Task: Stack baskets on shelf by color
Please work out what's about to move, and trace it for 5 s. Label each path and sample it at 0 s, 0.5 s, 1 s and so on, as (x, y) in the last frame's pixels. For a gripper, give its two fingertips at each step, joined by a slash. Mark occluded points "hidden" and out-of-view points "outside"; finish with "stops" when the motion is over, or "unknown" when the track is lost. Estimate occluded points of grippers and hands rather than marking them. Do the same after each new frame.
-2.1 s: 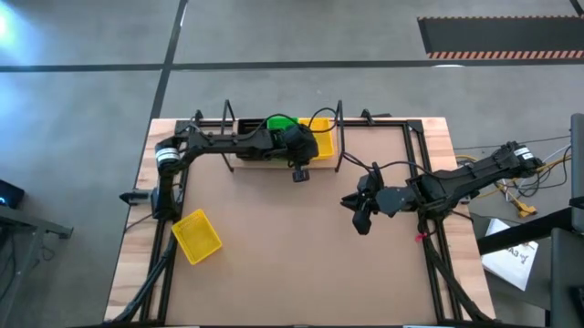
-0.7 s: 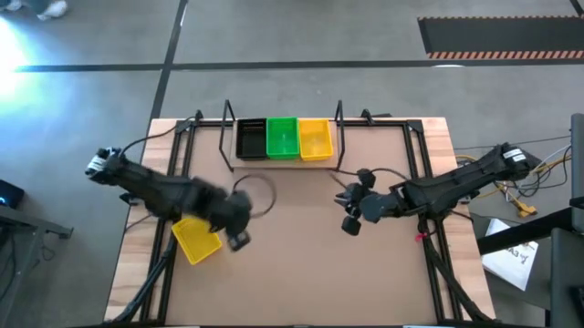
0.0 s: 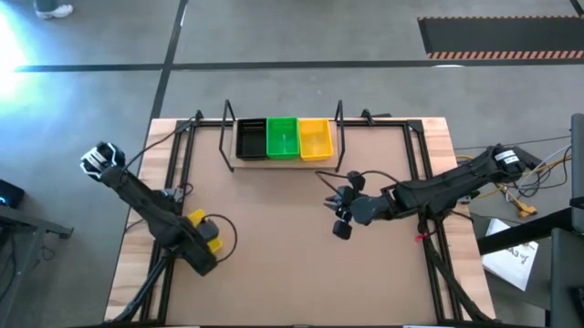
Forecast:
yellow plastic basket: (196, 236) (213, 236) (230, 236) (318, 168) (316, 141) stops
robot's left gripper: (199, 248)/(207, 259) (204, 248)/(207, 252) (223, 260)/(223, 261) (319, 182)/(319, 182) (324, 149)/(324, 149) (320, 152)/(320, 152) (316, 154)/(316, 154) (316, 153)/(316, 156) (321, 166)/(322, 173) (322, 158)/(323, 165) (321, 145)/(324, 152)
robot's right gripper: (324, 204)/(325, 201) (324, 201)/(325, 198) (339, 198)/(340, 195) (366, 204)/(367, 200) (370, 216)/(371, 213) (367, 209)/(368, 207) (366, 206)/(368, 203) stops

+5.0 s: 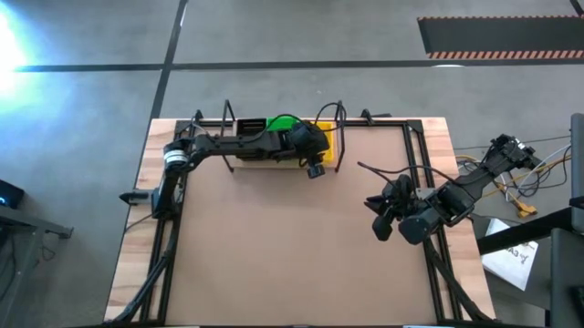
robot's left gripper: (321, 145)/(324, 152) (322, 156)/(322, 161) (323, 149)/(324, 154) (309, 136)/(312, 141) (304, 149)/(306, 153) (298, 166)/(300, 170) (297, 175)/(298, 180) (282, 176)/(284, 180) (243, 175)/(243, 180) (226, 183)/(226, 183) (230, 200)/(230, 200)
robot's right gripper: (365, 204)/(367, 201) (365, 204)/(366, 201) (365, 204)/(366, 201) (386, 186)/(386, 186) (390, 197)/(390, 197) (379, 214)/(379, 214) (369, 201)/(369, 201) (366, 192)/(366, 192) stops

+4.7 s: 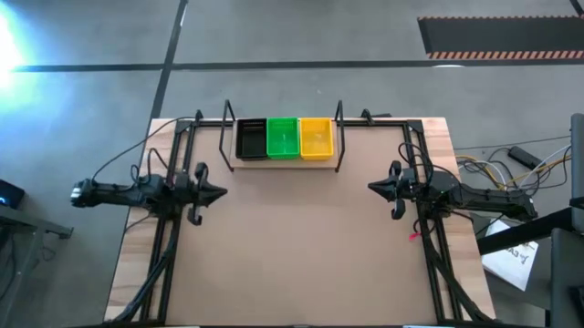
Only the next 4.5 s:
robot's left gripper: (228, 191)/(228, 191) (231, 198)/(231, 198) (236, 198)/(236, 198) (238, 201)/(238, 201) stops

